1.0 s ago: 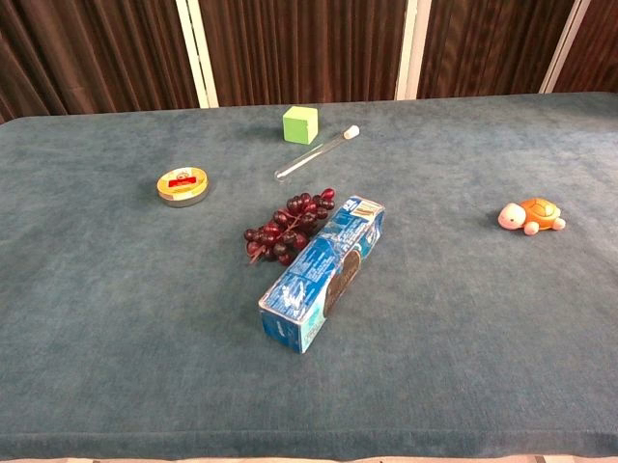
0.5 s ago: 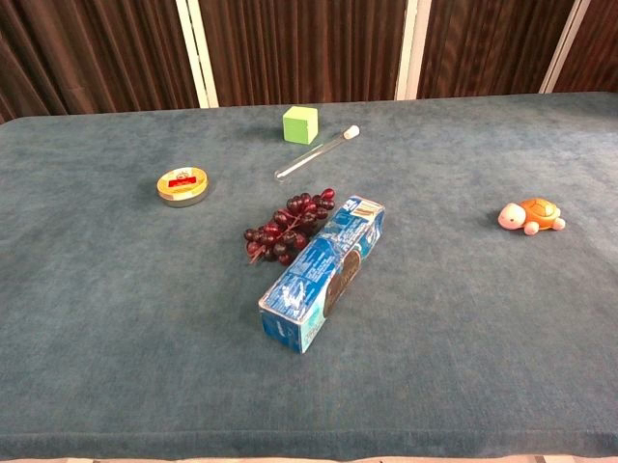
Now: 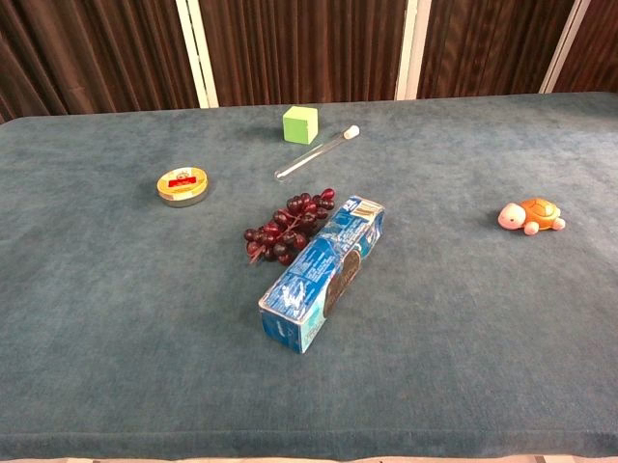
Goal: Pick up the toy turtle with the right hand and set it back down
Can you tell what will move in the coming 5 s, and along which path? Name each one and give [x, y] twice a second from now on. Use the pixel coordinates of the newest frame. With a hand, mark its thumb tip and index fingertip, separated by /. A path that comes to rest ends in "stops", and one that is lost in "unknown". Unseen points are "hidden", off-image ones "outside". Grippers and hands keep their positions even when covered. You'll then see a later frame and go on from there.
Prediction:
orange and pink toy turtle: [532, 216] [532, 216] [532, 216] [531, 213] [536, 209] [539, 201] [517, 177] [512, 169] [513, 170] [513, 170] [516, 177]
right robot hand: outside [599, 211]/[572, 158] [559, 225]/[539, 180] [534, 225]/[522, 193] [526, 223]/[522, 197] [529, 215]/[526, 191] [545, 224]/[517, 148] [562, 194]/[544, 112] [547, 179]/[539, 129] [517, 188]/[511, 149] [508, 195]/[507, 163]

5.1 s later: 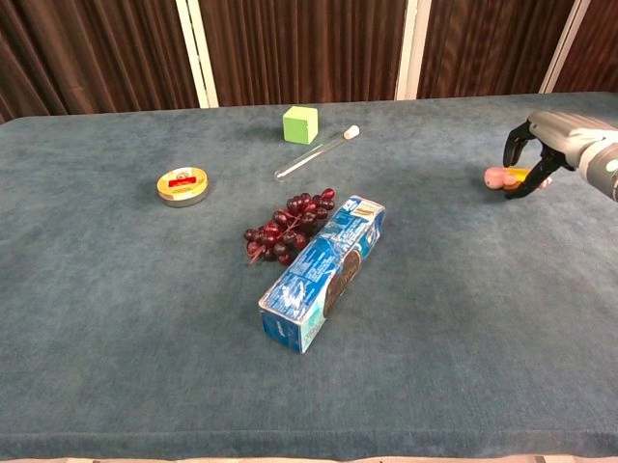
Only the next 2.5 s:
orange and pink toy turtle: [517, 179] [519, 181] [517, 183] [509, 176] [503, 195] [503, 195]
right robot hand: [507, 196]/[507, 166] [504, 189]/[509, 171] [501, 192]/[507, 173] [501, 191]/[477, 157] [516, 233]/[480, 144] outside

